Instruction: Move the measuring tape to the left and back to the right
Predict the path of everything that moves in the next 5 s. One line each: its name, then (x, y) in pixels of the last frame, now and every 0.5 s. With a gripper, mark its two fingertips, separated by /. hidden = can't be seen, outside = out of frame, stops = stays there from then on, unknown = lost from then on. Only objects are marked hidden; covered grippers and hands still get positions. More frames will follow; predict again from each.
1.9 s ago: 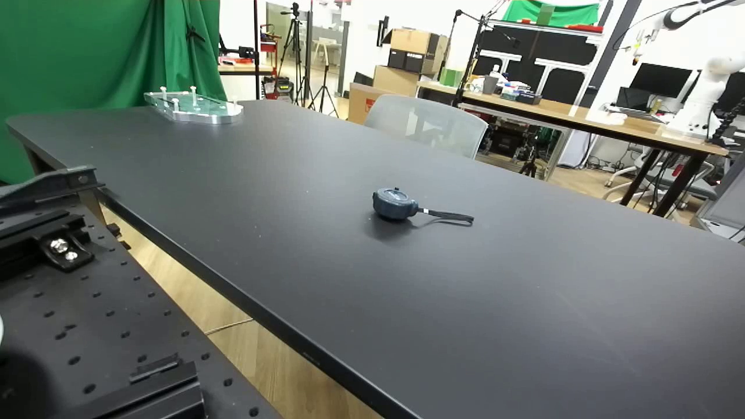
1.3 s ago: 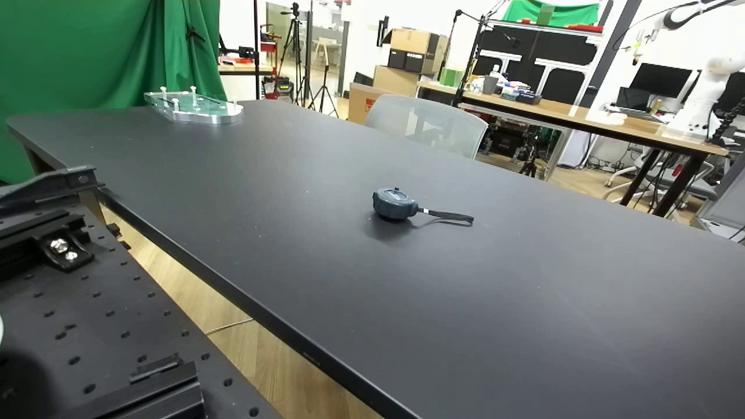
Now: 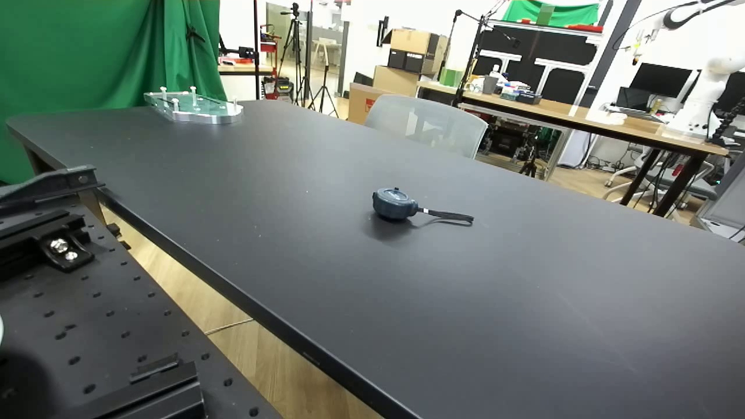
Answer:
dark blue measuring tape: (396, 205) (396, 205) (396, 205) (396, 205) (396, 205) (396, 205) (396, 205) (396, 205) (395, 201) (380, 186) (355, 174)
gripper: outside outside/(398, 3) (468, 72)/(414, 68) (452, 128)/(408, 116) (434, 162)/(392, 148) (425, 178)/(384, 162) (418, 201)/(380, 182) (412, 214)/(381, 196) (410, 214)/(384, 198) (394, 190)/(368, 178) (363, 178)/(336, 169)

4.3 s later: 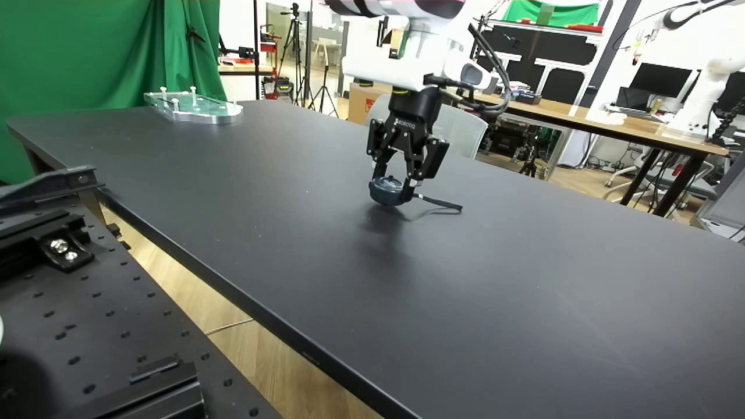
dark blue measuring tape: (391, 192) (358, 175) (350, 176) (345, 178) (345, 178) (345, 178) (345, 178) (347, 178) (351, 177) (355, 177) (364, 176)
gripper: (404, 200)/(378, 187) (372, 179)/(345, 170) (360, 178)/(327, 168) (371, 171)/(328, 163) (366, 153)/(326, 146) (360, 165)/(325, 149) (366, 175)/(332, 157) (365, 188)/(332, 170) (360, 185)/(330, 170) (359, 182)/(338, 171) (377, 164)/(376, 163)

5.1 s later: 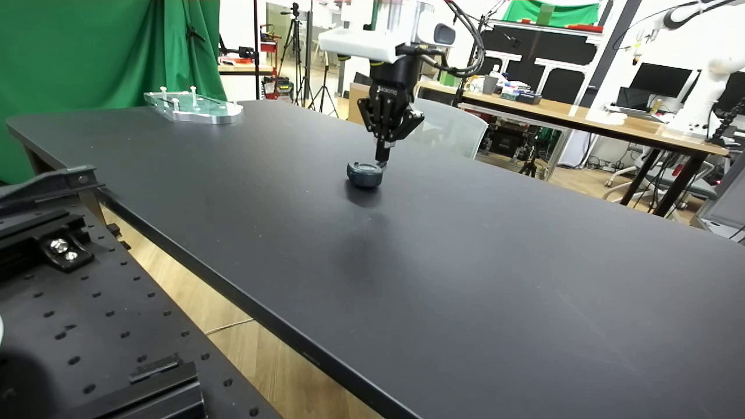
gripper: (381, 161)/(381, 161) (399, 160)/(388, 157) (398, 161)/(359, 162) (399, 152)/(346, 158) (413, 150)/(364, 159) (403, 156)/(359, 164) (403, 156)/(359, 164) (392, 156)/(348, 165) (388, 166)/(342, 173) (387, 181)/(348, 186) (370, 189)/(356, 190)

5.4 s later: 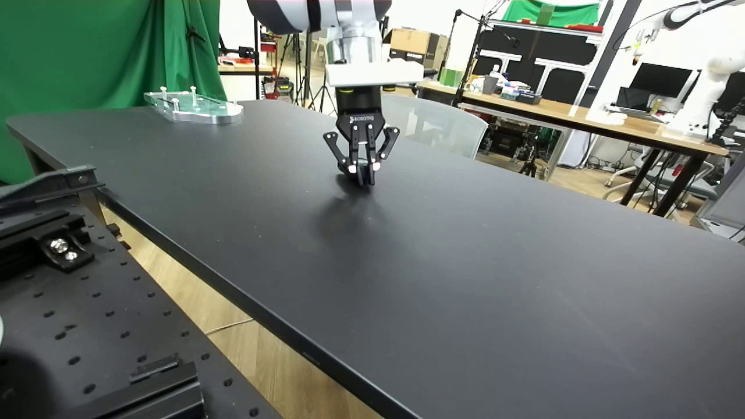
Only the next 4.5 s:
dark blue measuring tape: (357, 168) (357, 168) (357, 168) (359, 168) (362, 150) (365, 128) (377, 146) (380, 181) (376, 214) (374, 219)
gripper: (370, 184)/(359, 185) (379, 162)/(346, 168) (382, 160)/(339, 165) (374, 169)/(340, 173) (374, 161)/(343, 164) (383, 125)/(347, 128) (398, 148)/(359, 150) (410, 195)/(369, 193) (397, 225)/(359, 214) (406, 219)/(353, 207)

